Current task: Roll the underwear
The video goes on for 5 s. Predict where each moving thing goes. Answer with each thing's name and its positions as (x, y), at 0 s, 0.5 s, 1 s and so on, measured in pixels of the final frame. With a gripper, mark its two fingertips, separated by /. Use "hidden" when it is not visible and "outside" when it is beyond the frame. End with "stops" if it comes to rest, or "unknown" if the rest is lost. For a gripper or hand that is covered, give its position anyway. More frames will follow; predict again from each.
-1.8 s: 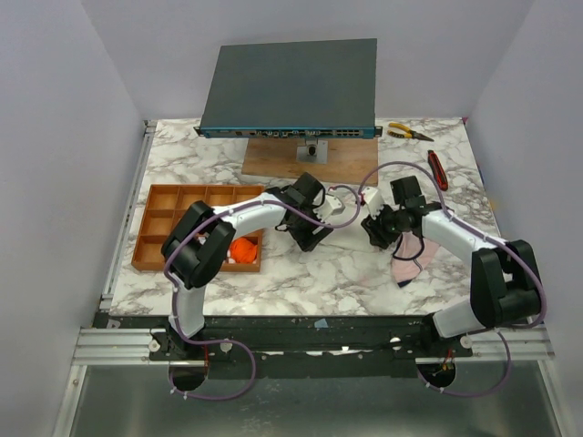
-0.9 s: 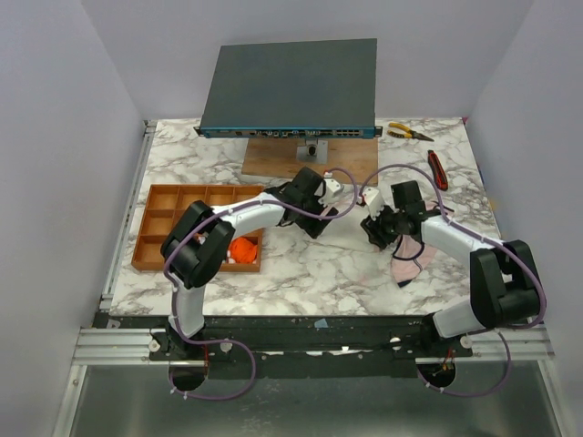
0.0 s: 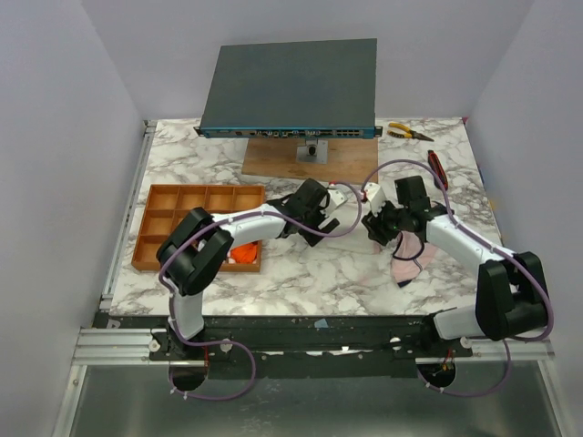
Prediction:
white underwear with pink trim: (348, 229) (346, 229) (338, 233) (329, 240) stops
robot's left gripper: (300, 214)/(318, 235) (288, 202)/(307, 225) (277, 202)/(294, 228) (260, 207)/(278, 234) (280, 189)/(297, 213) (306, 210)/(320, 232) stops
robot's right gripper: (369, 236)/(378, 224) (356, 228)/(364, 217) (339, 240)/(346, 228) (327, 254)/(333, 239) (343, 231)/(357, 212) (364, 233)/(380, 221) (356, 233)/(370, 225) (368, 229)/(383, 221) (362, 228)/(375, 223) (358, 226)/(369, 222) (355, 229)/(365, 225)

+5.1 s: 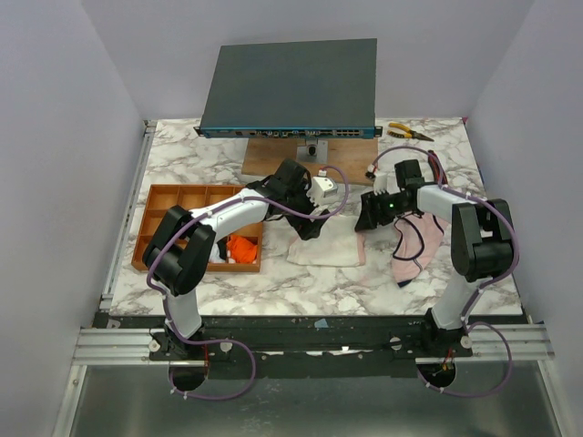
white underwear with pink trim: (328, 242) (328, 242) (329, 243) (334, 245) (335, 245) (335, 246) (334, 248) stops
robot's left gripper: (304, 213)/(318, 235) (302, 212)/(317, 234) (299, 206)/(315, 229) (298, 202)/(313, 225) (312, 199)/(324, 221) (324, 203)/(332, 225) (333, 208)/(337, 229) (340, 213)/(343, 233) (349, 209)/(353, 227) (351, 213)/(358, 228) (350, 223)/(355, 232)
robot's right gripper: (355, 230)/(365, 226) (358, 233)/(362, 231) (363, 228)/(364, 228) (368, 234)/(368, 234) (367, 234)/(367, 234) (365, 239)/(365, 239) (364, 245)/(364, 245) (365, 251)/(365, 250) (365, 256)/(365, 255) stops

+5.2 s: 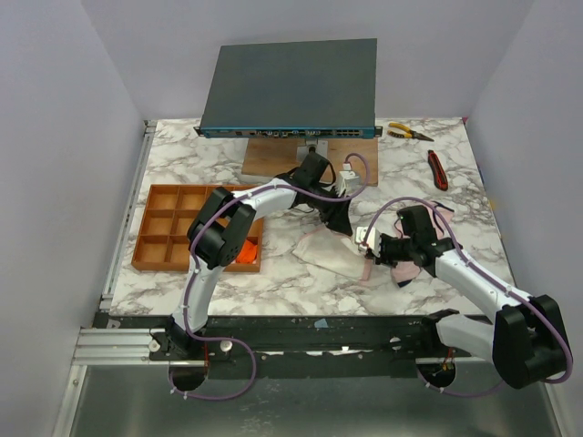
white underwear with pink trim: (334, 252) (334, 252) (335, 254) (335, 256) (334, 259) (331, 262) (327, 265) (323, 268) (319, 270) stops
robot's left gripper: (349, 227)/(352, 233) (352, 226)/(353, 228) (349, 231)/(349, 231) (346, 232)/(346, 233) (336, 241)/(337, 242) (334, 244)/(334, 244) (328, 248)/(329, 248) (320, 257)/(320, 258) (319, 259)/(319, 260) (318, 260)/(318, 261) (317, 264)/(317, 266)
robot's right gripper: (365, 255)/(365, 255) (366, 255)/(366, 255) (366, 255)/(366, 254) (368, 260)/(368, 260) (367, 264)/(367, 263) (361, 270)/(361, 269) (354, 274)/(354, 273) (353, 278)/(353, 277) (351, 286)/(351, 284) (354, 291)/(353, 286) (348, 277)/(348, 272)

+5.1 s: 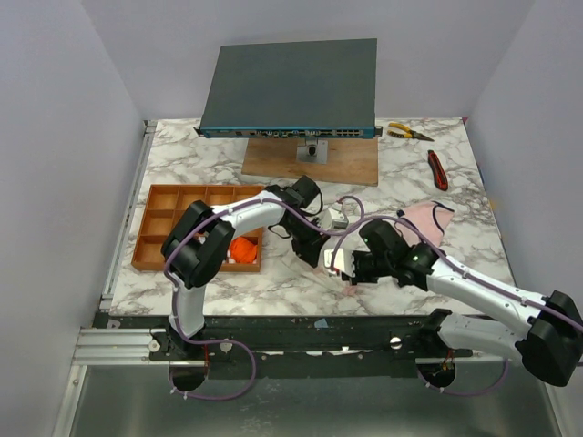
robot's left gripper: (317, 265)/(317, 266) (312, 267)/(312, 270) (309, 266)/(311, 272) (304, 260)/(311, 279) (306, 242)/(316, 259) (313, 253)/(320, 265) (318, 259)/(323, 267) (316, 268)/(323, 273) stops
robot's right gripper: (347, 275)/(347, 271) (344, 278)/(344, 275) (342, 287)/(341, 284) (343, 289)/(342, 287) (340, 274)/(340, 273) (344, 262)/(344, 261) (347, 264)/(348, 260) (344, 267)/(344, 263) (341, 274)/(342, 270) (341, 273)/(341, 272) (347, 273)/(347, 273)

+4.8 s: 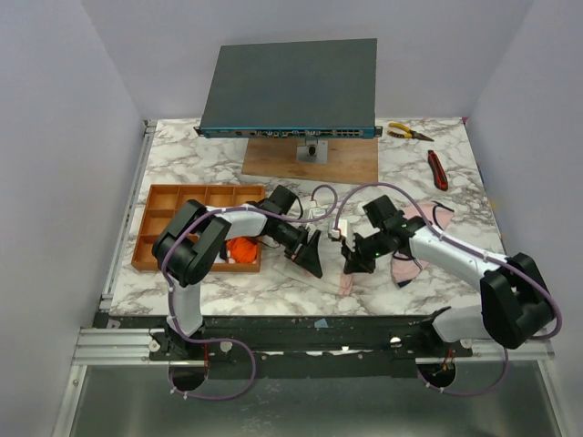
white underwear with pink trim: (316, 270) (316, 270) (316, 270) (316, 270) (317, 269) (318, 267) (325, 256) (333, 242) (335, 239) stops
robot's left gripper: (314, 269)/(322, 275) (312, 268)/(322, 276) (311, 267)/(319, 278) (301, 249)/(305, 266) (271, 224)/(280, 244) (273, 220)/(282, 238) (269, 211)/(281, 229) (261, 199)/(278, 220) (263, 197)/(281, 219) (263, 197)/(280, 220) (258, 196)/(276, 218)
robot's right gripper: (344, 271)/(344, 271) (352, 283)/(352, 282) (349, 273)/(350, 262) (342, 267)/(344, 256) (320, 276)/(320, 264) (316, 275)/(317, 264) (331, 246)/(338, 237) (326, 239)/(342, 224) (343, 256)/(348, 234) (340, 265)/(339, 246) (320, 255)/(328, 241)

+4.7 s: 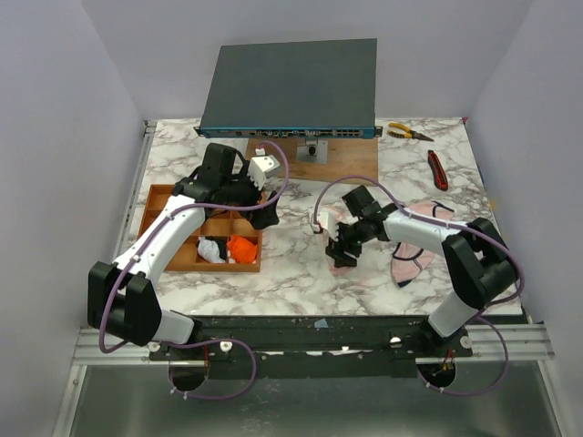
white underwear with pink trim: (338, 239) (331, 236) (325, 233) stops
robot's left gripper: (262, 198)/(279, 221) (253, 192)/(273, 214) (264, 199)/(282, 222) (272, 198)/(288, 224) (318, 222)/(325, 252) (329, 235)/(338, 261) (328, 246)/(337, 271) (329, 246)/(337, 272) (329, 237)/(337, 265) (301, 244)/(309, 272) (285, 226)/(299, 251)
robot's right gripper: (335, 266)/(336, 248) (316, 250)/(325, 237) (329, 247)/(337, 229) (336, 234)/(348, 217) (349, 222)/(364, 211) (345, 222)/(361, 211) (340, 213)/(355, 205) (346, 214)/(362, 204) (352, 229)/(364, 214) (345, 261)/(348, 244) (331, 268)/(332, 249)

